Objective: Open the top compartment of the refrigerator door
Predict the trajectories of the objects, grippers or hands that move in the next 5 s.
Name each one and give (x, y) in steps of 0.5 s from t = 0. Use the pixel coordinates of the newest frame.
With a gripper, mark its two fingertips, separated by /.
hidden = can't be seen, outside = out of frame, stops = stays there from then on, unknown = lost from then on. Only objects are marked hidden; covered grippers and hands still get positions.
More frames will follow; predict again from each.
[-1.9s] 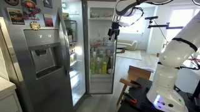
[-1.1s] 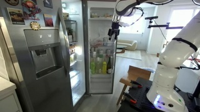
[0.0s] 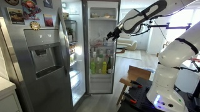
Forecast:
gripper: (113, 40)/(107, 40) (111, 32)/(105, 31) (114, 17)/(108, 16) (115, 15)/(107, 15) (115, 16)/(107, 15) (112, 19)/(104, 19) (108, 19)/(101, 18) (106, 20)/(99, 19) (103, 19)/(96, 18) (102, 19)/(96, 19) (101, 19)/(95, 18)

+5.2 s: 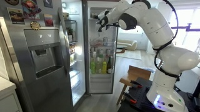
clear plastic compartment lid: (103, 13) (103, 13) (103, 13) (103, 13) (103, 13) (103, 13) (103, 13) (103, 13) (103, 12) (103, 11) (103, 8)
gripper: (101, 19)/(94, 18) (101, 18)/(95, 17) (102, 20)/(96, 19) (103, 21)/(97, 20) (103, 20)/(97, 20) (104, 20)/(98, 19) (104, 19)/(98, 18) (104, 19)/(98, 18) (104, 19)/(98, 17) (103, 15)/(97, 13) (104, 10)/(98, 8)

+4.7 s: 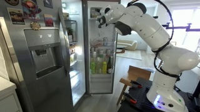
gripper: (104, 12)/(97, 10) (105, 8)/(99, 6) (105, 6)/(99, 4) (106, 5)/(100, 3) (108, 7)/(102, 5) (109, 7)/(103, 6) (110, 7)/(103, 5) (111, 2)/outside outside outside outside

